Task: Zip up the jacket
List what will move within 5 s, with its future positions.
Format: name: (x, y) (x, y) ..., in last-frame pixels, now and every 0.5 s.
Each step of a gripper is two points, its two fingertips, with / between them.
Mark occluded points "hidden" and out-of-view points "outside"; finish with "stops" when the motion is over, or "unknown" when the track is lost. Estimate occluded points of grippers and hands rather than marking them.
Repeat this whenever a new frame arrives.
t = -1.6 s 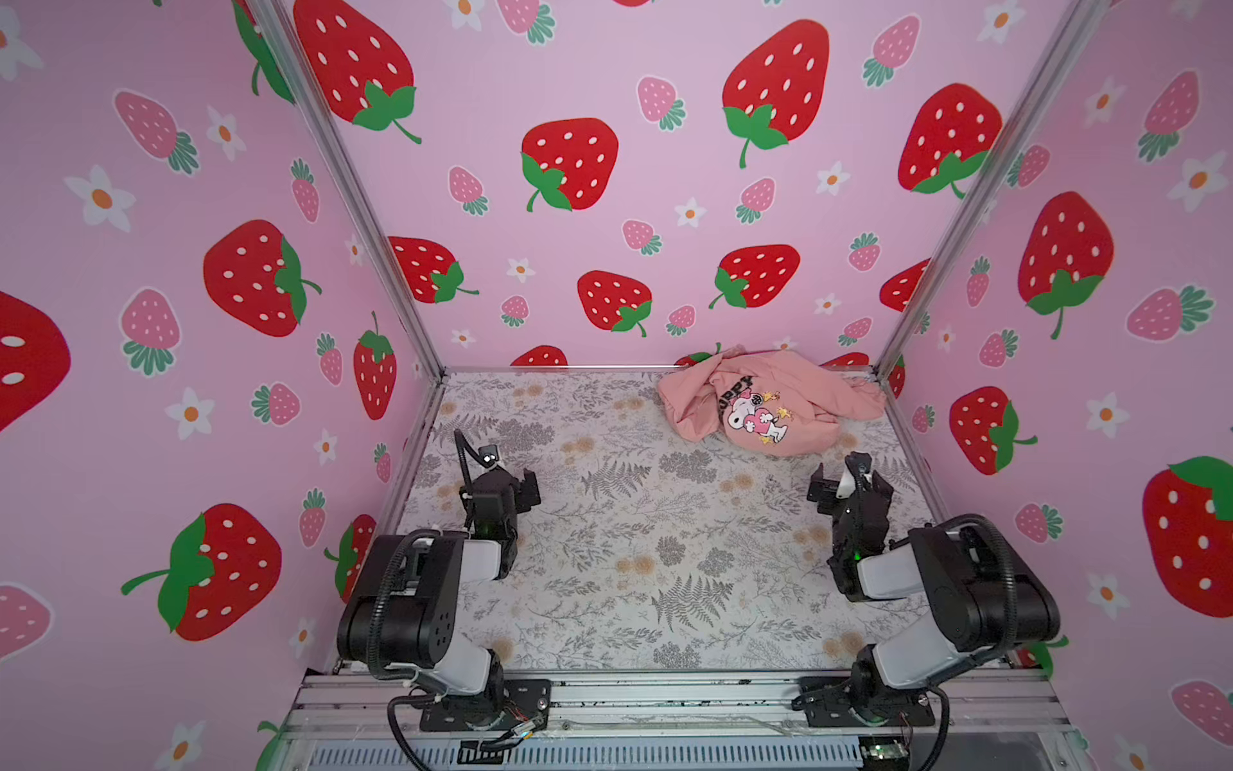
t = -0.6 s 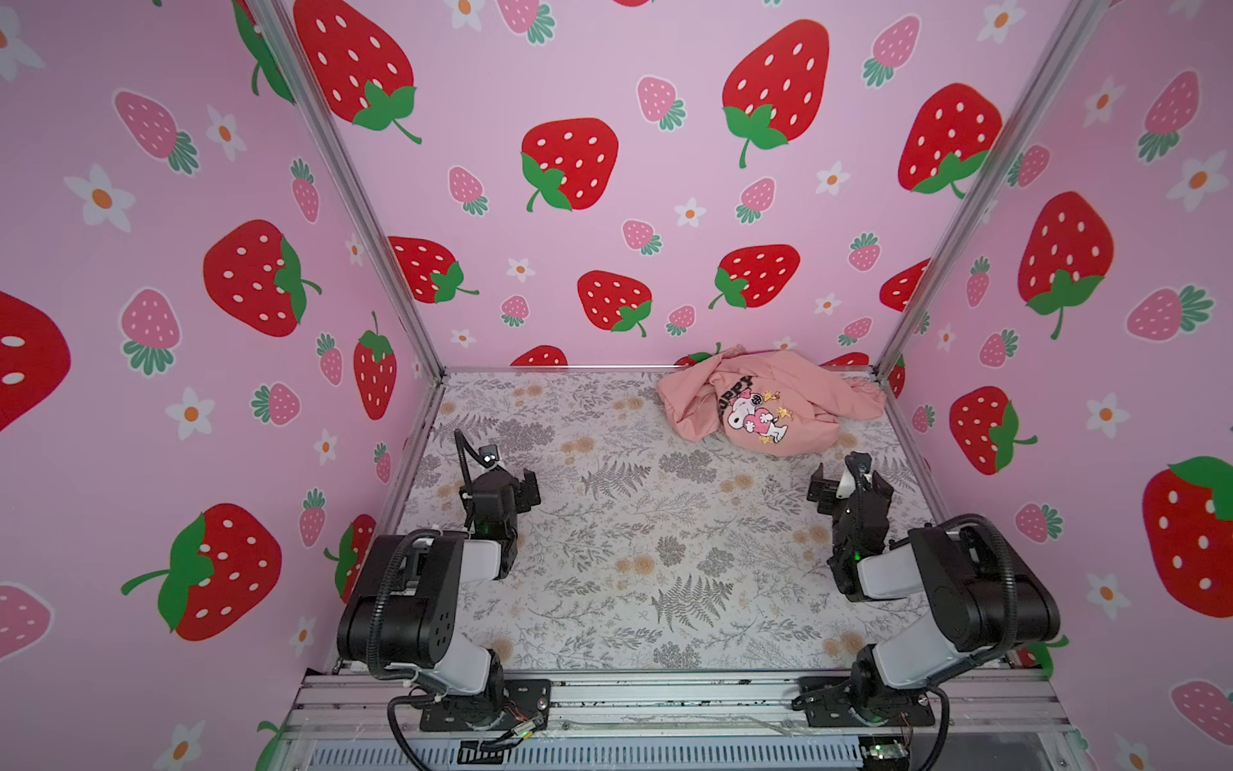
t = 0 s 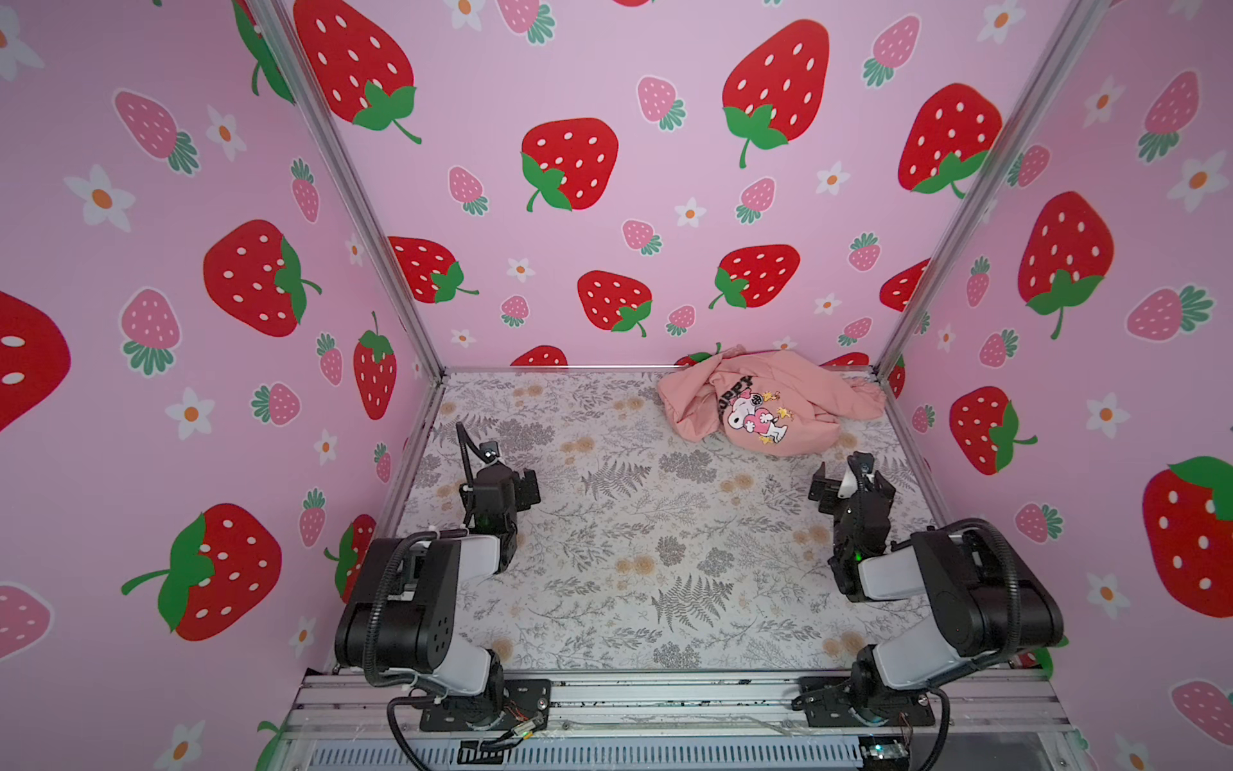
pink jacket: (765, 399) (765, 399) (765, 399) (765, 399) (761, 396) (696, 378) (663, 389) (662, 404) (667, 417) (657, 421) (630, 427)
robot's left gripper: (476, 478)/(521, 468) (449, 430)/(495, 407) (524, 486)/(557, 462) (543, 535)/(573, 513) (543, 527)/(574, 506) (577, 455)/(617, 462) (592, 416)/(644, 436) (562, 403)/(620, 426) (637, 367)/(681, 391) (662, 355)/(663, 355) (629, 325)/(630, 325)
robot's right gripper: (827, 461)/(876, 472) (863, 411)/(911, 434) (738, 401)/(768, 405) (666, 415)/(703, 414) (667, 397)/(668, 397) (669, 287)/(670, 287) (665, 294)/(666, 294) (675, 309)/(675, 309) (671, 334)/(671, 334) (720, 354)/(730, 344) (701, 445)/(726, 434)

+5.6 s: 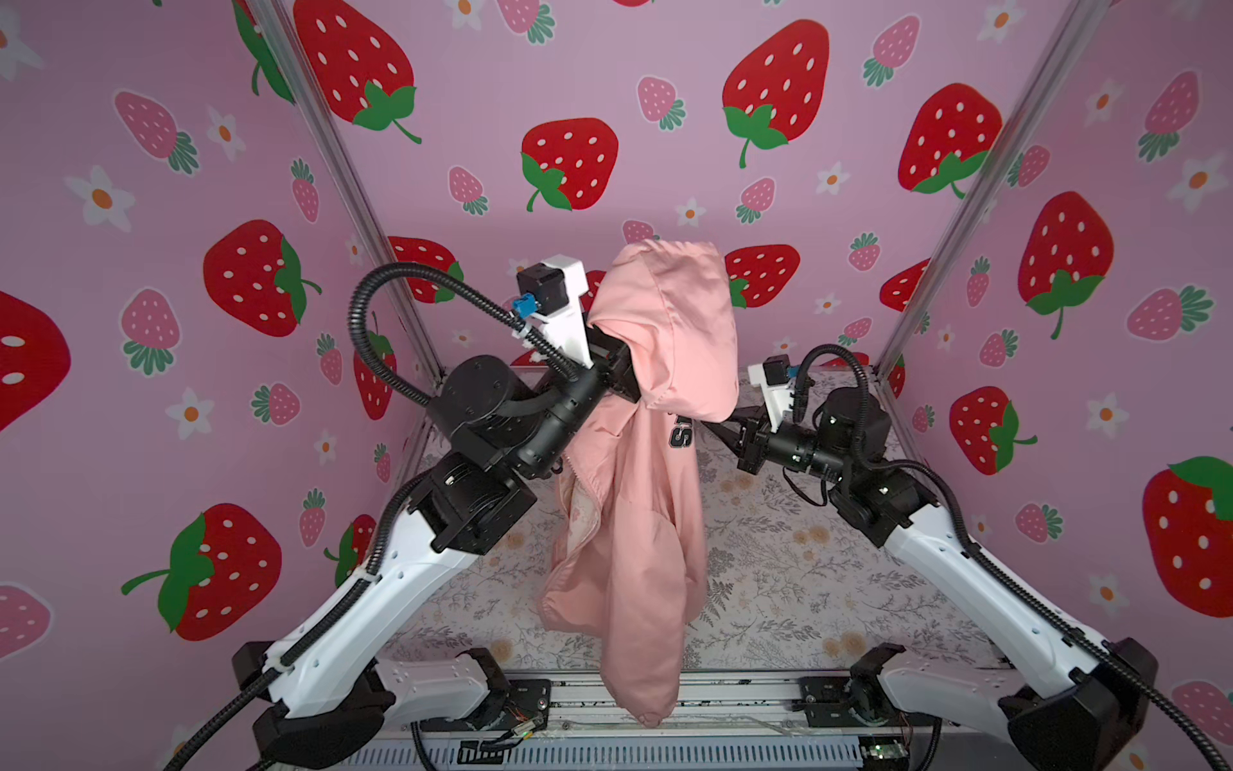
pink jacket: (640, 463) (672, 470) (678, 466) (707, 470) (736, 473) (753, 475) stops
robot's left gripper: (644, 303)/(645, 304) (637, 293)/(663, 290) (585, 343)/(628, 330) (565, 458)/(601, 442) (565, 464)/(596, 452) (585, 484)/(615, 475) (619, 498)/(645, 488) (639, 457)/(661, 442) (584, 472)/(602, 453) stops
robot's right gripper: (706, 421)/(706, 421) (726, 420)/(734, 420) (703, 449)/(729, 450) (703, 480)/(707, 480) (807, 419)/(808, 419) (837, 449)/(861, 462) (761, 472)/(790, 477) (678, 531)/(706, 527) (651, 555)/(674, 549) (662, 559)/(681, 555) (681, 551)/(681, 551)

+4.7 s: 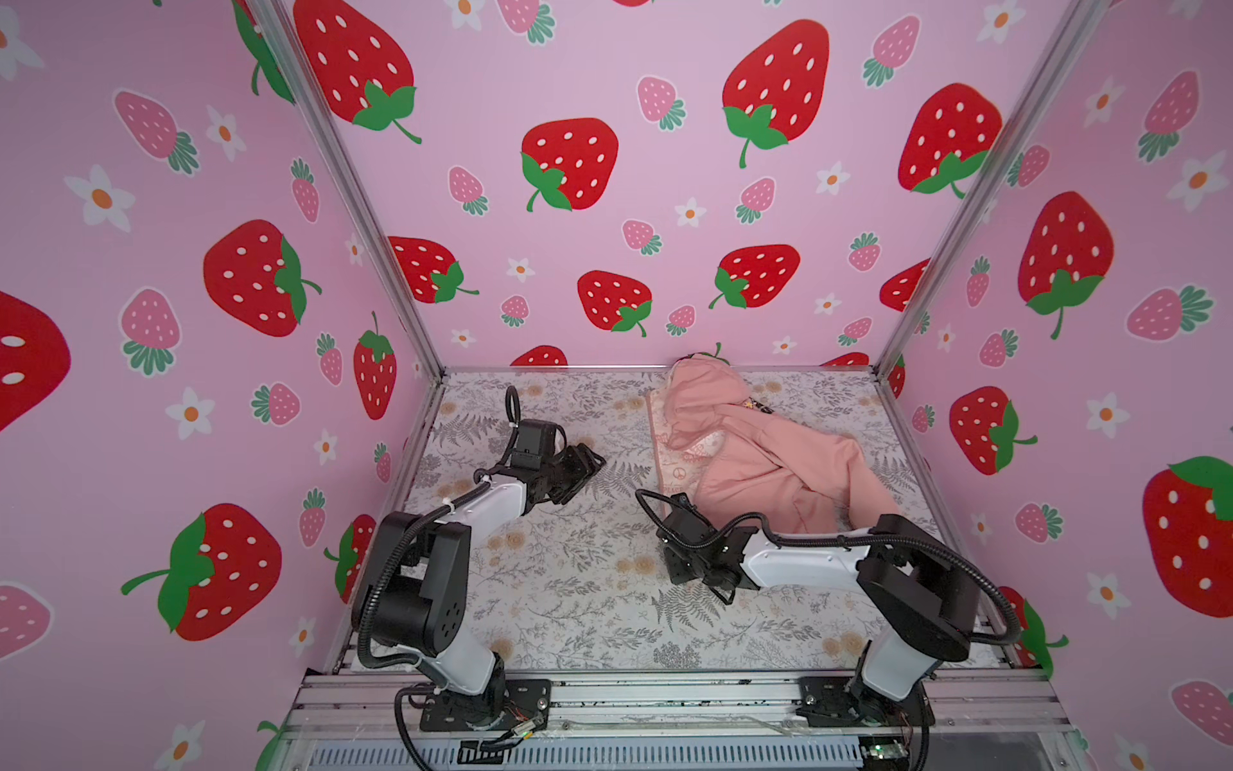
pink jacket: (757, 476) (757, 476) (759, 476) (760, 476) (761, 476) (740, 480) (690, 434) (670, 459) (657, 477) stops
robot's left gripper: (584, 477)/(602, 458) (604, 492)/(623, 470) (638, 475)/(655, 454) (650, 448)/(662, 432) (650, 428)/(652, 425) (631, 373)/(631, 372) (694, 306)/(694, 306) (583, 373)/(583, 373) (564, 384)/(565, 384) (646, 388)/(654, 385) (633, 394)/(658, 387)
robot's right gripper: (669, 554)/(680, 552) (684, 553)/(684, 553) (681, 536)/(681, 536) (688, 536)/(688, 536) (694, 541)/(694, 541) (677, 521)/(678, 521) (767, 446)/(767, 446) (665, 526)/(665, 526) (633, 537)/(633, 537) (709, 530)/(715, 534) (724, 521)/(740, 527)

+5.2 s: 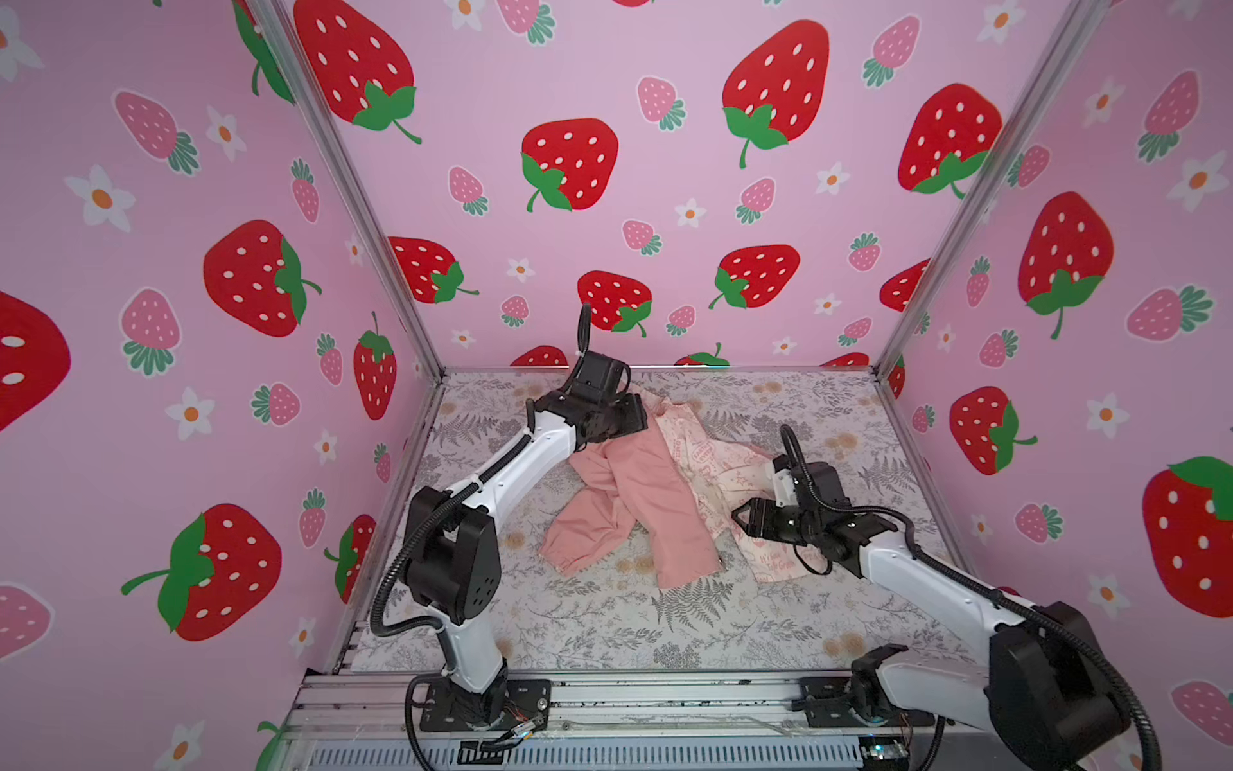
robot's left gripper: (619, 421)/(646, 413) (615, 481)/(625, 477) (584, 471)/(587, 469) (567, 460)/(587, 451) (589, 439)/(611, 431) (610, 435)/(631, 427) (652, 446)/(673, 441) (658, 449)/(680, 444) (658, 449)/(680, 444) (659, 448)/(681, 443) (624, 433)/(646, 425)
robot's right gripper: (732, 512)/(752, 517) (769, 489)/(797, 499) (772, 495)/(796, 504) (764, 498)/(776, 503) (736, 485)/(736, 485) (680, 522)/(686, 522) (757, 506)/(777, 513) (762, 520)/(784, 527) (760, 516)/(781, 522) (763, 507)/(765, 507) (685, 482)/(685, 482)

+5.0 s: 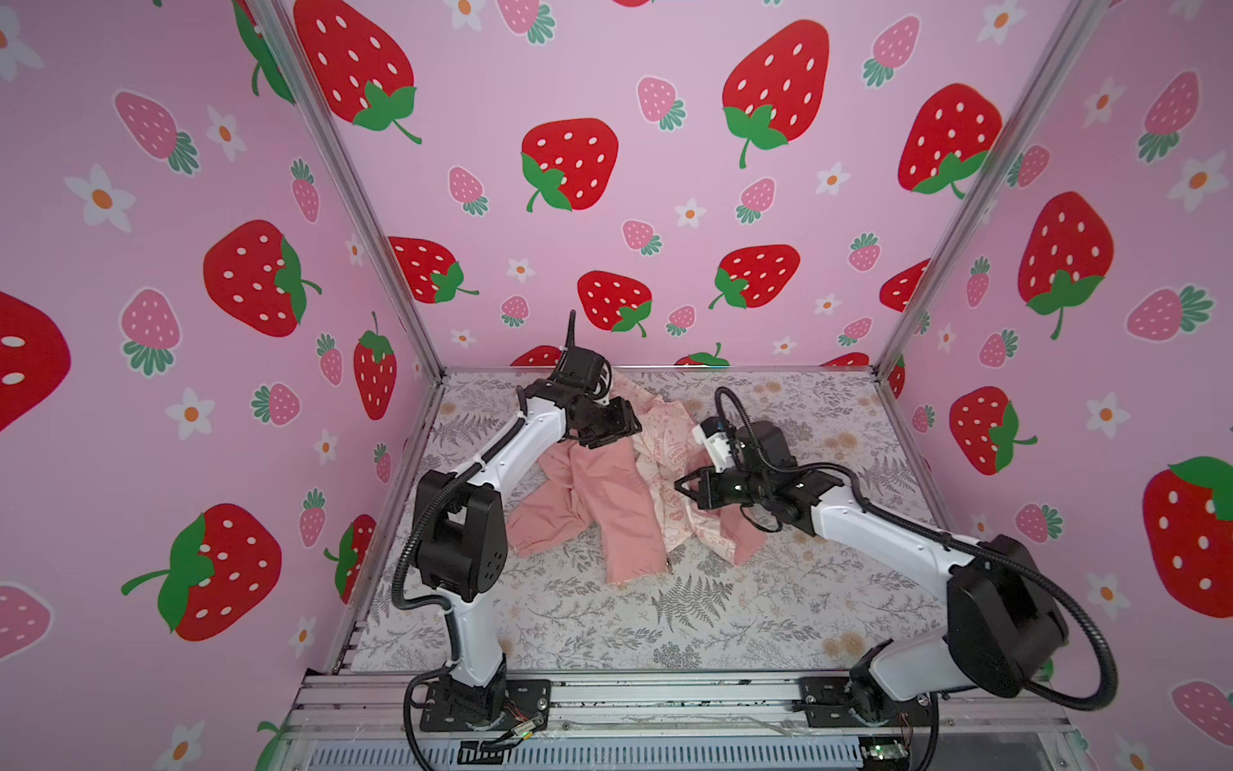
robot's left gripper: (618, 432)/(640, 424) (628, 441)/(650, 435) (660, 424)/(683, 423) (665, 428)/(687, 428) (662, 428)/(681, 428) (687, 401)/(687, 401) (674, 406)/(691, 402) (672, 422)/(681, 420) (695, 398)/(695, 398) (678, 350)/(679, 349) (626, 391)/(634, 377)
robot's right gripper: (675, 485)/(676, 485) (672, 544)/(673, 544) (668, 537)/(669, 538) (663, 546)/(663, 546) (657, 561)/(658, 561) (674, 548)/(674, 549) (670, 560)/(670, 560) (660, 568)/(661, 569) (677, 549)/(678, 549) (679, 504)/(680, 504) (634, 533)/(646, 532)

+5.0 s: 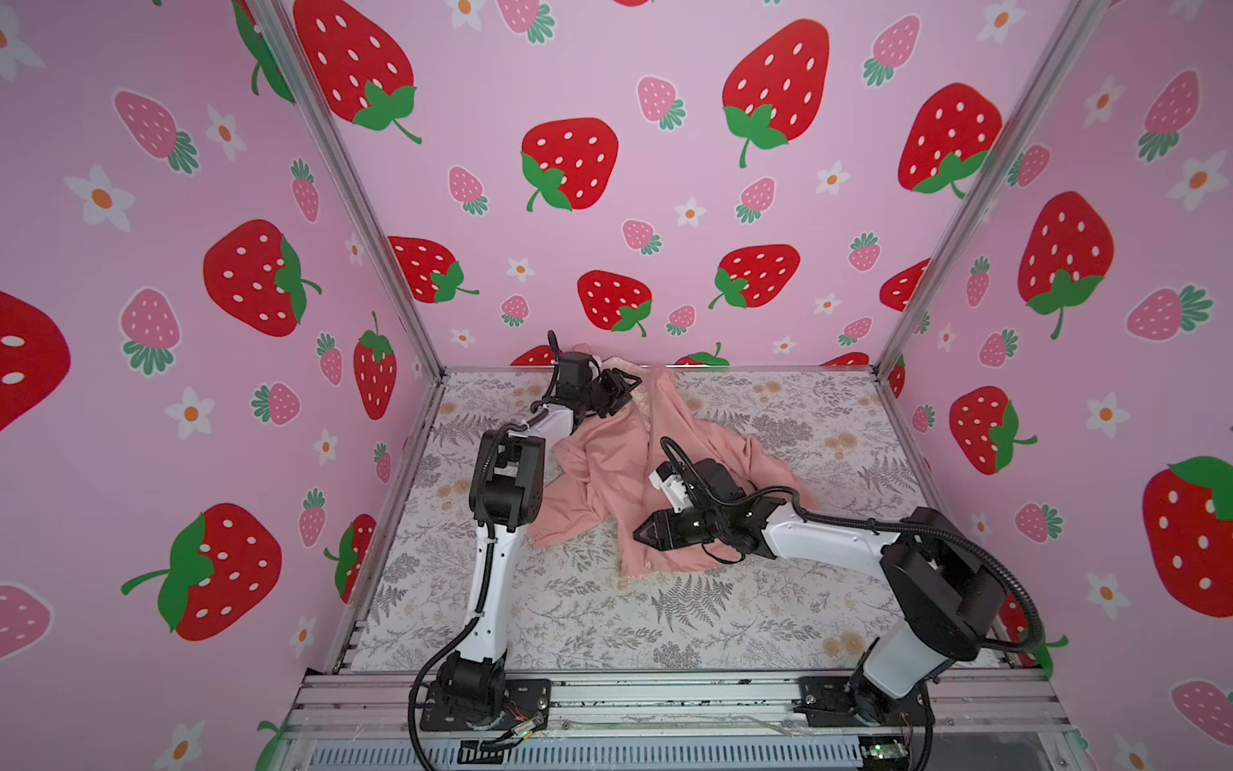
robot's left gripper: (628, 390)/(637, 377) (611, 395)/(626, 381) (628, 480)/(650, 475) (645, 542)/(664, 539) (656, 549)/(665, 548) (688, 525)/(688, 524) (708, 501)/(709, 500) (714, 497)/(714, 497) (708, 507)/(708, 506) (704, 515)/(704, 514) (667, 524)/(683, 513)
robot's right gripper: (633, 533)/(646, 532) (669, 497)/(706, 494) (706, 510)/(725, 514) (693, 534)/(708, 539) (695, 541)/(706, 545) (697, 536)/(705, 544) (700, 526)/(702, 533) (698, 525)/(700, 529) (709, 514)/(713, 521) (711, 515)/(712, 519) (742, 477)/(742, 477)

